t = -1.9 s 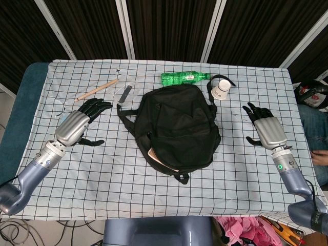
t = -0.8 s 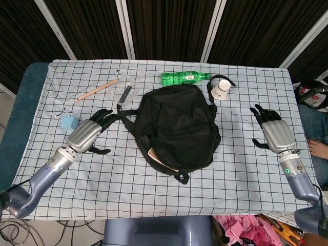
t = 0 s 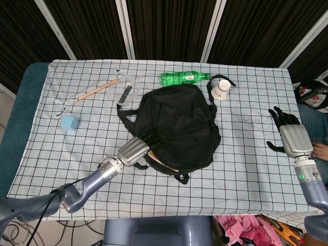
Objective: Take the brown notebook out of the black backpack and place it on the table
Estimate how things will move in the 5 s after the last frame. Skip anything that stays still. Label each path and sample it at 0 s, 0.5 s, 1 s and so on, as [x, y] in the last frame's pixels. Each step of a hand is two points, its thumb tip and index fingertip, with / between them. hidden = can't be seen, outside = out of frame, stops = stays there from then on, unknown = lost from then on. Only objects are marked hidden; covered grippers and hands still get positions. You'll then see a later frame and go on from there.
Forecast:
left robot hand: [148, 167]/[160, 142] [161, 165]/[173, 145] [166, 156]/[171, 136] [167, 153]/[172, 133] [166, 145]/[169, 128] [160, 135]/[160, 122] [154, 127]/[153, 114] [151, 123]/[151, 111] [151, 122]/[152, 109] stops
right robot hand: [267, 142]/[269, 110] [271, 141]/[273, 109] [275, 142]/[278, 110] [275, 143]/[279, 111] [274, 144]/[278, 112] [269, 148]/[269, 116] [253, 156]/[247, 124] [222, 163]/[211, 134] [201, 162]/[189, 137] [190, 159]/[178, 139] [185, 157]/[171, 139]

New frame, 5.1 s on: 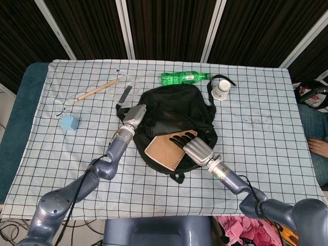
brown spiral notebook: [172, 143] [172, 143] [171, 143] [170, 141] [171, 139] [175, 143] [197, 135] [231, 116] [233, 108] [214, 115] [195, 138]
left robot hand: [151, 121]/[153, 108] [151, 120]/[153, 108] [150, 120]/[152, 108] [151, 122]/[154, 109] [151, 122]/[154, 109] [149, 122]/[151, 109] [151, 126]/[153, 113] [151, 134]/[155, 120] [138, 145]/[144, 123] [116, 146]/[123, 112] [107, 136]/[112, 102]
right robot hand: [183, 156]/[170, 139] [180, 155]/[165, 140] [176, 155]/[162, 142] [176, 153]/[168, 147] [177, 153]/[171, 145] [181, 148]/[180, 139] [207, 138]/[212, 128] [242, 122]/[244, 112] [241, 113]/[242, 103] [218, 122]/[216, 112] [193, 150]/[185, 138]
human hand: [309, 138]/[307, 141] [309, 138]/[307, 141] [310, 137]/[307, 140] [316, 139]/[313, 142] [322, 147]/[318, 149] [315, 156]/[312, 158] [313, 151]/[311, 153] [311, 142]/[309, 146] stops

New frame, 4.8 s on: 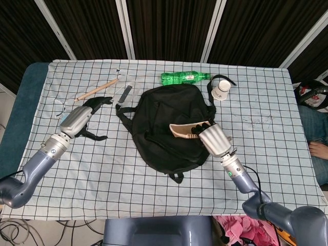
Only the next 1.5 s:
brown spiral notebook: [196, 131] [193, 148] stops
left robot hand: [107, 137]/[113, 103] [106, 134]/[110, 100] [96, 135]/[101, 98] [59, 150]/[56, 112]
right robot hand: [197, 139]/[192, 130] [186, 166]/[174, 150] [229, 150]/[222, 124] [291, 146]/[297, 115]

